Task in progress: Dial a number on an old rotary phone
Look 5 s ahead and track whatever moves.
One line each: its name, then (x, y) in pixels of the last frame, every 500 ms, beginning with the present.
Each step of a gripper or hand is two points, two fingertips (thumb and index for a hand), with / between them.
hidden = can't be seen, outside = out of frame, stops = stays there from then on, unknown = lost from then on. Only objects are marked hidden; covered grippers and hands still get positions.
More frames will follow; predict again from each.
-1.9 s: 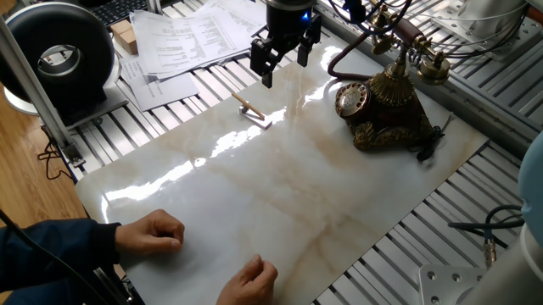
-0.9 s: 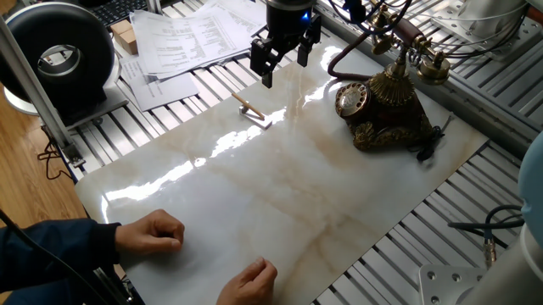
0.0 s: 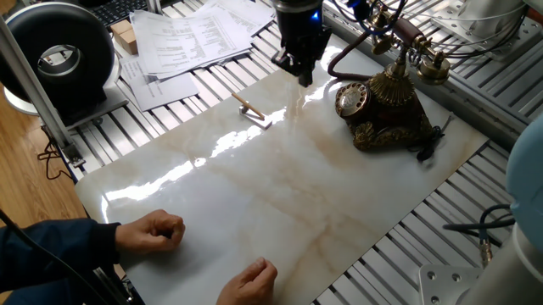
gripper: (305, 84)/(306, 84) (302, 81)/(303, 80) (282, 78)/(288, 74) (264, 59)/(267, 58) (251, 64)/(252, 63) (248, 70)/(249, 70) (251, 69)/(252, 69) (259, 60)/(259, 60) (252, 70)/(258, 65) (249, 70)/(259, 62) (242, 71)/(250, 63)

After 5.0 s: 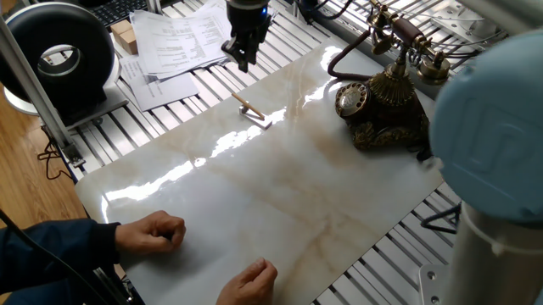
wooden dialing stick: (248, 105) (248, 105) (248, 105) (248, 105) (248, 105) (248, 105) (249, 106) (250, 106) (251, 107) (253, 98) (255, 88)
gripper: (242, 71)/(250, 63) (238, 77)/(245, 69) (235, 87)/(242, 80) (232, 97)/(239, 89) (234, 102)/(241, 94) (234, 104)/(242, 97) (234, 106)/(241, 98) (238, 107)/(246, 100) (239, 106)/(245, 101) (242, 103)/(243, 102) (245, 89)/(246, 89)

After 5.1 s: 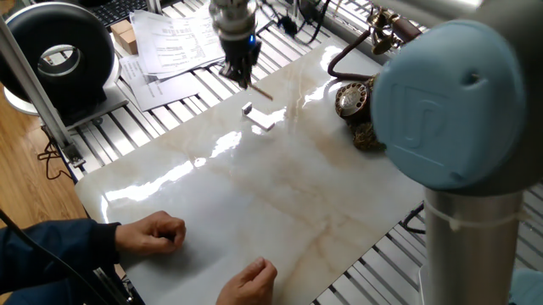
wooden dialing stick: (255, 88) (267, 70) (284, 69) (277, 65) (286, 65) (295, 66) (300, 64) (303, 59) (307, 56) (312, 55) (324, 60)
hand on the left: (174, 247)/(178, 241) (175, 247)/(179, 241) (174, 266)/(188, 263) (212, 260)/(223, 261) (210, 253)/(220, 251) (207, 247)/(217, 241) (206, 244)/(216, 237) stops
hand on the right: (262, 259)/(267, 263) (258, 256)/(265, 260) (264, 236)/(283, 235) (349, 156)/(378, 149) (365, 131)/(392, 124) (381, 106)/(407, 100) (386, 97)/(412, 91) stops
gripper: (245, 87)/(245, 87) (254, 68)/(254, 68) (270, 70)/(270, 69) (259, 64)/(259, 64) (269, 60)/(270, 60) (279, 65)/(279, 64) (290, 68)/(290, 67) (294, 63)/(294, 62) (292, 58)/(292, 57) (297, 56)/(297, 56) (308, 60)/(309, 60)

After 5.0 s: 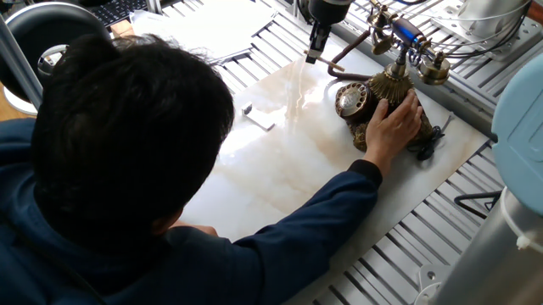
wooden dialing stick: (324, 60) (329, 59) (332, 57) (334, 61) (337, 67) (340, 74) (342, 78) stops
gripper: (309, 61)/(309, 60) (314, 59)/(314, 58) (316, 55)/(317, 54) (320, 60)/(320, 59) (322, 65)/(323, 64) (324, 70)/(324, 70) (326, 76)/(326, 76) (332, 77)/(332, 77) stops

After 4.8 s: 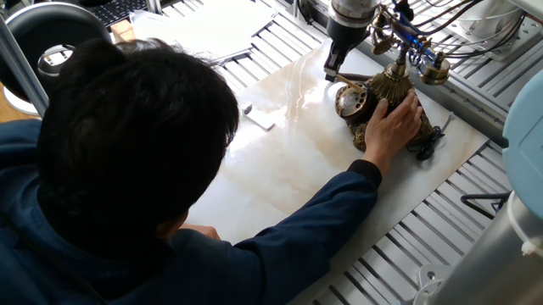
wooden dialing stick: (343, 79) (345, 79) (347, 79) (344, 77) (336, 72) (333, 70) (334, 71) (337, 72) (339, 73) (340, 73) (344, 76)
hand on the left: (208, 244)/(219, 238) (208, 244)/(219, 238) (208, 244)/(219, 238) (208, 244)/(219, 238) (208, 244)/(219, 238) (208, 244)/(219, 239) (209, 244)/(220, 239) (209, 244)/(220, 240) (209, 244)/(220, 240) (211, 236)/(226, 239) (227, 225)/(239, 180)
gripper: (328, 79)/(329, 78) (333, 78)/(333, 77) (334, 76)/(334, 75) (331, 76)/(331, 75) (323, 68)/(323, 68) (317, 65)/(318, 64) (320, 66)/(320, 65) (323, 67)/(323, 67) (324, 67)/(324, 67) (326, 69)/(327, 68) (330, 73)/(331, 72)

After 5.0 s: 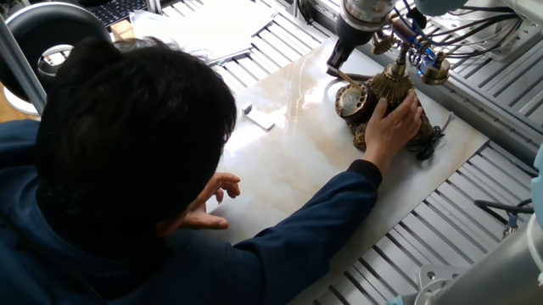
hand on the left: (227, 225)/(239, 180) (227, 226)/(241, 182) (227, 227)/(243, 185) (227, 228)/(243, 186) (227, 230)/(244, 188) (227, 230)/(244, 189) (227, 231)/(244, 191) stops

